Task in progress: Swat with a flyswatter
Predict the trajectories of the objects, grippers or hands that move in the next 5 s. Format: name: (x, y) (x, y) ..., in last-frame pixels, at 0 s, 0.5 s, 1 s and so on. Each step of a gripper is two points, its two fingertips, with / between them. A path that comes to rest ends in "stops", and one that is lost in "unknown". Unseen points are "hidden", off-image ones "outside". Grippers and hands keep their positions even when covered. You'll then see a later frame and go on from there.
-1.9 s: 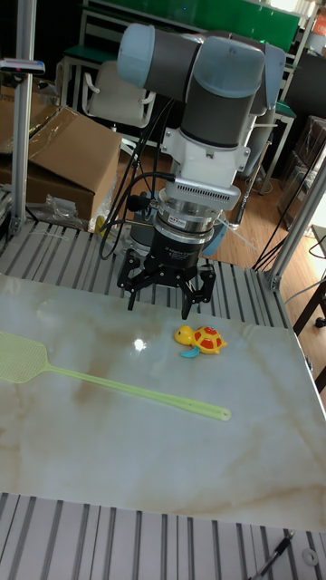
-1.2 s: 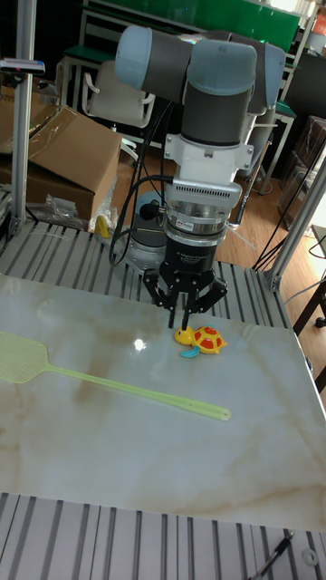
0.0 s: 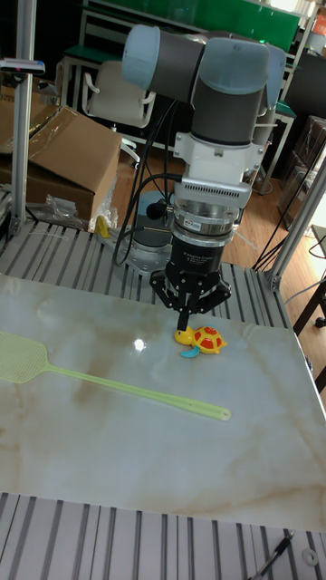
black two-finger gripper: (179, 329)/(184, 330) (179, 329)/(183, 330) (180, 331)/(184, 332) (181, 334)/(186, 335) (185, 336)/(190, 336) (179, 333)/(184, 334) (177, 332)/(181, 332) (175, 330)/(180, 330) (173, 329)/(177, 330) (175, 337)/(180, 338) (173, 348)/(177, 348)

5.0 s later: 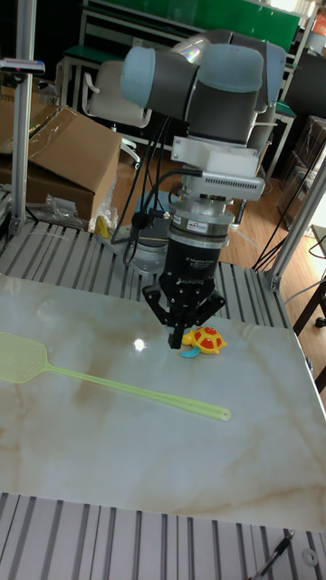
black two-finger gripper: (173, 348)/(177, 348) (168, 352)/(183, 351) (164, 359)/(188, 356) (165, 374)/(189, 366) (169, 388)/(188, 375) (175, 402)/(188, 386) (179, 411)/(187, 393) (177, 409)/(183, 391) (176, 407)/(182, 389) (180, 409)/(185, 392) (183, 409)/(187, 396)

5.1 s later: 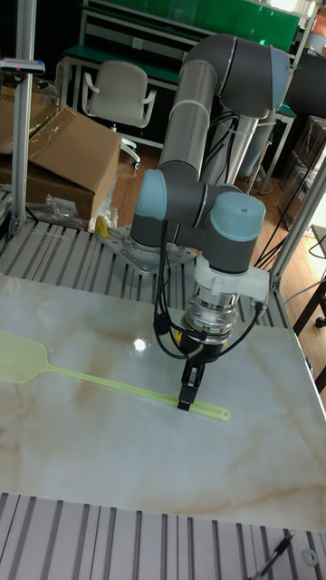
light green flyswatter: (110, 383) (110, 383) (111, 381) (115, 374) (120, 365) (130, 368) (145, 393) (143, 381) (139, 377) (140, 395) (137, 391)
black two-finger gripper: (183, 409)/(187, 397) (184, 410)/(188, 398) (186, 412)/(189, 402) (189, 409)/(190, 403) (196, 401)/(198, 396) (209, 406)/(211, 400) (225, 430)/(227, 424) (222, 423)/(224, 417) (219, 419)/(221, 414) (225, 432)/(226, 426) (223, 428)/(224, 422)

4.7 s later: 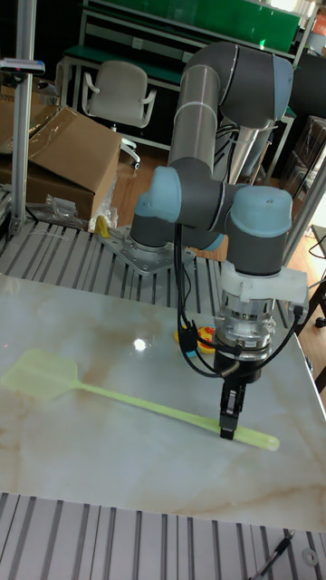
light green flyswatter: (140, 403) (135, 383) (133, 378) (135, 383) (137, 388) (138, 386) (139, 384) (134, 387) (125, 394) stops
black two-finger gripper: (227, 437)/(228, 431) (220, 422)/(222, 416) (217, 419)/(219, 413) (217, 423)/(219, 417) (218, 427)/(220, 420) (217, 425)/(219, 419) (217, 424)/(219, 418) (212, 426)/(216, 416) (205, 431)/(211, 414) (197, 419)/(203, 400) (189, 411)/(199, 392)

